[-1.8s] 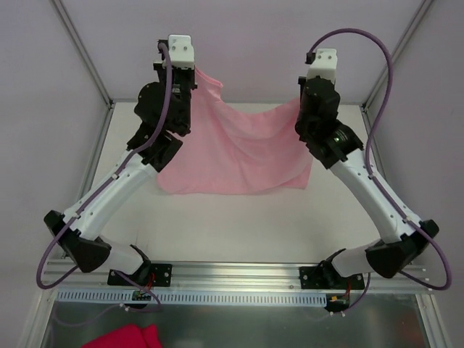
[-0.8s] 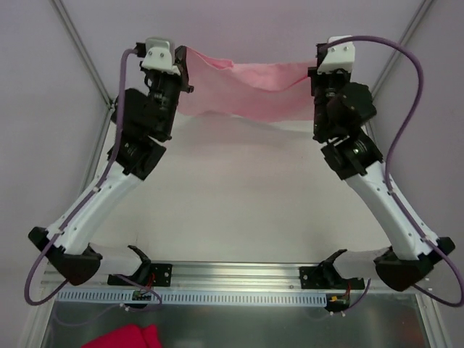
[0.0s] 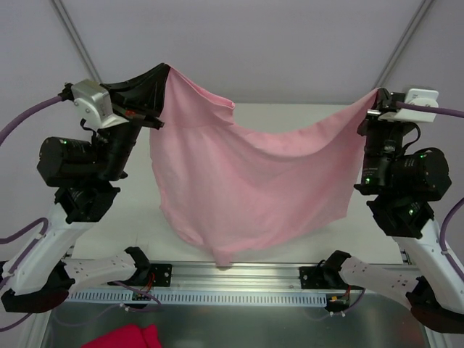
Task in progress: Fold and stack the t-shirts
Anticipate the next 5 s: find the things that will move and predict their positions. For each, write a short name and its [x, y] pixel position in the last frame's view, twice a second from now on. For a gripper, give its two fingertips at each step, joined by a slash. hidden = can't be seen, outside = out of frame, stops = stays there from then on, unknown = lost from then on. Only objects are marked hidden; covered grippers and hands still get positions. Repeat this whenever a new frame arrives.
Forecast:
pink t-shirt: [252, 174] [239, 161] [242, 113] [250, 108] [260, 174] [261, 209] [248, 190] [243, 172] stops
robot's left gripper: [168, 63]/[169, 64] [197, 62]/[198, 62] [196, 29]/[196, 29] [203, 55]/[204, 56] [158, 84]/[160, 86] [211, 104]/[212, 105] [210, 95]/[211, 96] [210, 90]/[211, 90] [202, 82]/[203, 83] [201, 85]/[201, 85] [184, 80]/[209, 82]
robot's right gripper: [381, 89]/[381, 89] [306, 94]/[306, 94] [316, 51]/[316, 51] [343, 71]/[343, 71] [418, 113]/[418, 113] [319, 119]/[319, 119] [309, 126]/[309, 126] [305, 130]/[305, 130] [304, 99]/[304, 99] [301, 97]/[301, 97] [301, 95]/[320, 92]

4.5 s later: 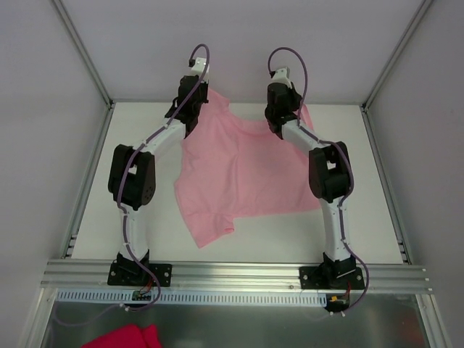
pink t-shirt: [241, 168] [241, 169] [241, 170] [241, 170] [241, 170] [241, 170] [234, 178] [226, 182] stops
robot's left gripper: [201, 85]/[202, 85] [186, 81]/[210, 83] [188, 96]/[214, 99] [208, 142]/[213, 142] [224, 168]/[224, 168] [228, 196]/[228, 196] [214, 206]/[215, 206] [208, 182]/[232, 184] [201, 91]/[225, 88] [175, 106]/[196, 101] [177, 109]/[196, 102]
robot's right gripper: [301, 97]/[301, 97] [299, 96]/[318, 93] [301, 96]/[323, 93] [345, 95]/[345, 95] [339, 102]/[339, 102] [332, 102]/[332, 102] [329, 101]/[329, 101] [294, 95]/[322, 94] [311, 107]/[332, 109] [302, 111]/[321, 113] [299, 115]/[317, 118]

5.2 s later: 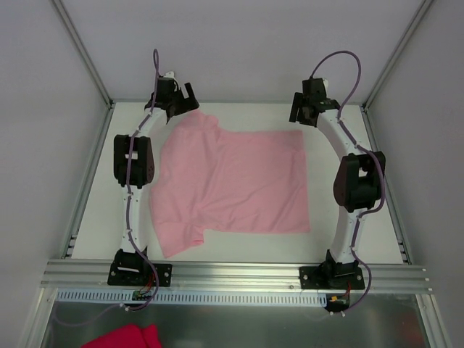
robot's left gripper: [179, 111]/[198, 104] [178, 128]/[197, 123] [167, 150]/[190, 143] [183, 176]/[205, 171] [194, 168]/[215, 164] [197, 156]/[219, 152] [186, 142]/[210, 138] [173, 143]/[197, 138] [168, 144]/[192, 139] [167, 148]/[192, 144] [161, 176]/[185, 169]
robot's right gripper: [297, 120]/[315, 123] [290, 137]/[308, 139] [297, 145]/[317, 148] [287, 157]/[307, 159] [278, 164]/[298, 164] [273, 169]/[293, 167] [275, 170]/[275, 170] [269, 174]/[269, 174] [266, 166]/[266, 166] [275, 151]/[275, 151] [281, 156]/[297, 156]

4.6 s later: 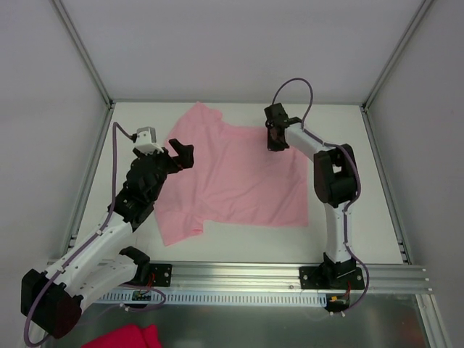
robot's left gripper: [167, 150]/[192, 145] [161, 181]/[184, 173] [170, 216]/[193, 208] [152, 230]/[176, 221] [161, 235]/[182, 224] [171, 238]/[194, 231] [165, 241]/[190, 238] [158, 244]/[182, 243] [165, 243]/[176, 243] [166, 242]/[169, 242] [165, 242]/[167, 242]
robot's right gripper: [276, 150]/[276, 150] [281, 158]/[296, 158] [281, 191]/[294, 191] [288, 193]/[302, 195] [290, 193]/[304, 195] [291, 196]/[304, 199] [297, 204]/[311, 208] [302, 204]/[317, 210] [303, 206]/[318, 211] [301, 210]/[318, 216] [303, 217]/[317, 223]

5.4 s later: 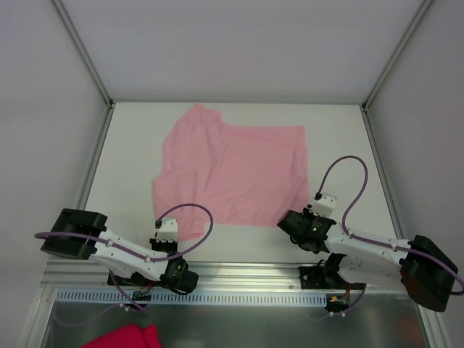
pink t-shirt: [227, 174] [227, 174] [227, 174] [228, 173] [230, 170] [231, 167] [231, 165] [231, 164] [231, 164] [233, 161] [233, 160]
robot's left gripper: [165, 241]/[167, 241] [165, 240]/[167, 240] [167, 236]/[168, 236] [176, 226]/[177, 226] [167, 214]/[168, 214] [165, 202]/[166, 202] [163, 191]/[164, 191] [182, 183]/[183, 183] [184, 180]/[185, 180] [177, 165]/[178, 164] [174, 161]/[175, 161]
robot's right gripper: [307, 221]/[313, 223] [308, 221]/[308, 221] [308, 212]/[308, 212] [316, 209]/[316, 209] [318, 205]/[318, 205] [308, 185]/[308, 185] [312, 182]/[312, 182] [315, 181]/[315, 181] [317, 180]/[317, 180] [314, 173]/[314, 173] [312, 172]/[312, 172]

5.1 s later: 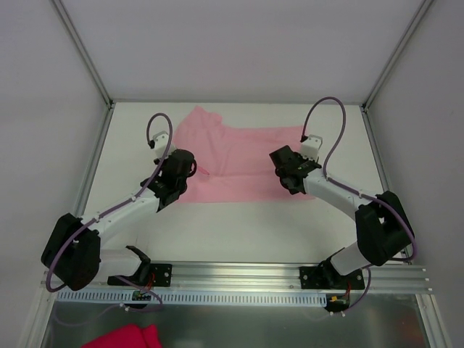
robot's left gripper: [176, 160]/[177, 160] [184, 149]/[185, 149] [183, 140]/[184, 140] [182, 145]/[183, 145] [183, 146]/[183, 146] [174, 147]/[197, 139] [179, 154]/[203, 146] [189, 170]/[211, 164] [183, 178]/[205, 170] stops
robot's right gripper: [312, 172]/[312, 172] [311, 171]/[311, 171] [310, 169]/[310, 169] [310, 169]/[310, 169] [303, 161]/[320, 164] [293, 162]/[311, 164] [296, 161]/[298, 162] [290, 162]/[290, 162] [292, 163]/[292, 163] [295, 161]/[295, 161] [285, 168]/[285, 168]

